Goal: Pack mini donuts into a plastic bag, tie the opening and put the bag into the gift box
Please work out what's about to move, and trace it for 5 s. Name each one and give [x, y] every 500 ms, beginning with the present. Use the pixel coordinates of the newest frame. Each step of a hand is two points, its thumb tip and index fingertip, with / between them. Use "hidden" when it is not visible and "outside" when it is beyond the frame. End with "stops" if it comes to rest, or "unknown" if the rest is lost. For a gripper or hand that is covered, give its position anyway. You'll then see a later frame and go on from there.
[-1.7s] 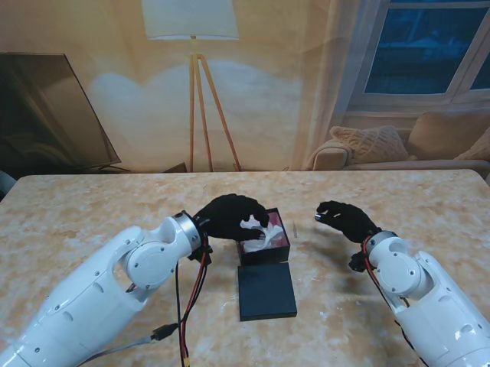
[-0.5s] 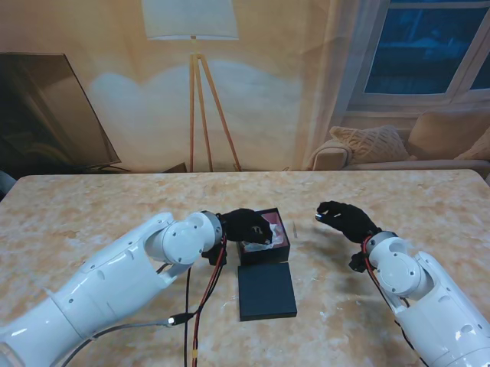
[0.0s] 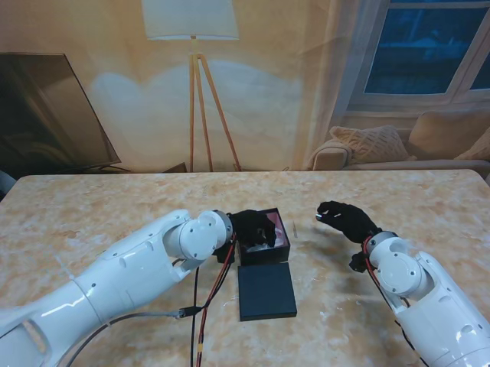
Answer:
left hand: [266, 242]/[272, 244] [267, 237]/[271, 234] [268, 232]/[270, 225] [271, 247]/[271, 239] [273, 241]/[274, 236] [273, 245]/[273, 240] [273, 253]/[271, 248] [275, 246]/[276, 240] [275, 243]/[278, 235] [267, 241]/[272, 232] [254, 238]/[260, 227]

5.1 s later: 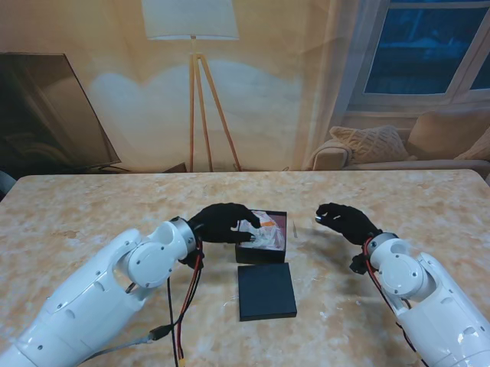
left hand: [253, 238]/[258, 226] [234, 251]/[238, 242] [215, 265]/[217, 257] [210, 279]/[212, 274] [215, 287]/[219, 284] [217, 293]/[223, 291] [221, 296]/[228, 294] [225, 296]/[232, 296] [226, 295]/[233, 295] [229, 293]/[236, 292] [232, 291]/[238, 290]
right hand: [317, 219]/[318, 213] [309, 239]/[310, 233] [302, 259]/[302, 254] [300, 275]/[299, 271] [300, 274]/[299, 271] [295, 267]/[295, 266] [291, 264]/[290, 265] [297, 271]/[292, 274] [302, 278]/[294, 280] [303, 279]/[294, 282] [306, 282]/[297, 287]

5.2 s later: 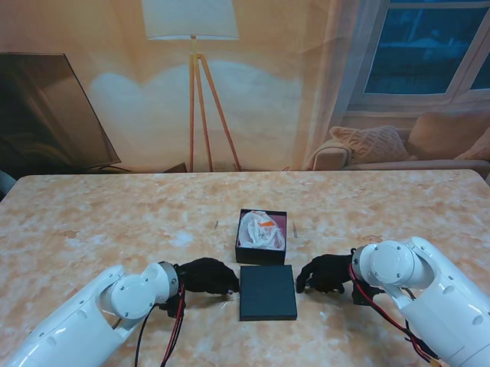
black square lid: [268, 293] [267, 291] [268, 290] [268, 289] [268, 289] [269, 289] [269, 289] [269, 288] [269, 286] stops
left hand: [231, 291]/[238, 291] [233, 290]/[239, 289] [233, 289]/[240, 287] [234, 289]/[240, 287] [234, 289]/[240, 288] [235, 289]/[241, 288] [235, 288]/[241, 286] [235, 286]/[241, 284] [234, 285]/[241, 283] [234, 284]/[240, 282] [234, 282]/[240, 279]
right hand: [308, 285]/[299, 291] [304, 282]/[296, 287] [303, 281]/[296, 286] [302, 280]/[295, 284] [302, 279]/[295, 282] [303, 278]/[296, 282] [303, 277]/[296, 281] [303, 276]/[297, 279] [303, 275]/[297, 278] stops

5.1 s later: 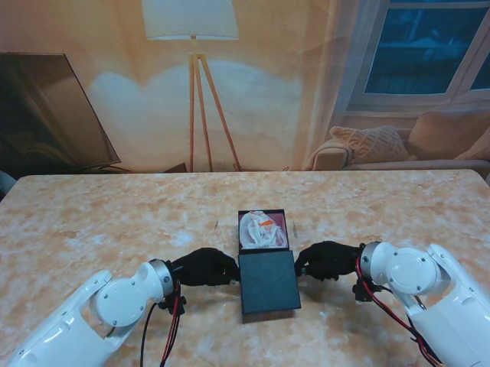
black square lid: [269, 282] [268, 275] [267, 264] [267, 252] [268, 241] [267, 234] [266, 231] [265, 227] stops
left hand: [234, 281]/[240, 278] [234, 274]/[240, 271] [233, 262]/[238, 259] [234, 249]/[239, 246] [236, 238]/[241, 233] [237, 230]/[241, 226] [237, 226]/[241, 222] [236, 223]/[240, 219] stops
right hand: [303, 271]/[297, 274] [303, 264]/[297, 267] [302, 254]/[296, 257] [301, 243]/[296, 246] [302, 231]/[296, 235] [301, 225]/[295, 228] [300, 223]/[294, 226] [298, 220]/[293, 222] stops

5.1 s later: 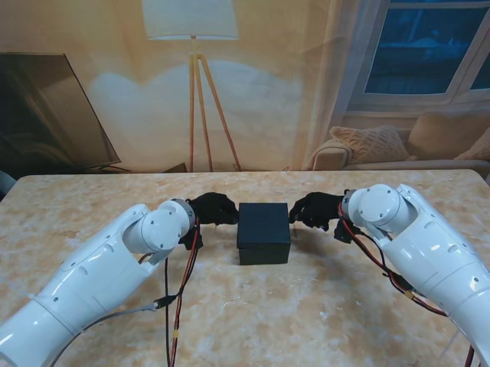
left hand: [234, 222]/[239, 219] [234, 223]/[239, 219] [234, 224]/[238, 220] [234, 224]/[238, 220] [234, 223]/[238, 220] [234, 223]/[238, 219] [233, 224]/[238, 220] [233, 224]/[237, 220] [231, 223]/[234, 219] [226, 215]/[229, 212] [232, 210]/[235, 205]
right hand: [296, 219]/[290, 221] [296, 219]/[290, 221] [296, 219]/[290, 222] [296, 219]/[290, 222] [296, 219]/[290, 222] [296, 220]/[290, 222] [296, 220]/[290, 222] [296, 221]/[290, 222] [297, 219]/[292, 221] [299, 214]/[294, 215] [296, 210]/[289, 210]

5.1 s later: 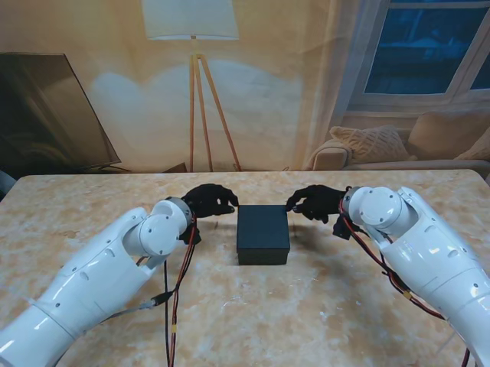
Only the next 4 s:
left hand: [233, 209]/[237, 204] [235, 213]/[239, 208] [238, 216]/[241, 211] [239, 218]/[242, 213] [239, 224]/[242, 220] [238, 228]/[242, 224] [231, 228]/[236, 222] [219, 238]/[224, 230] [214, 243]/[220, 235]
right hand: [296, 209]/[288, 209] [294, 212]/[287, 211] [293, 215]/[286, 214] [293, 216]/[286, 216] [294, 221]/[285, 222] [295, 226]/[287, 226] [300, 224]/[293, 223] [303, 231]/[296, 228] [302, 238]/[296, 234]

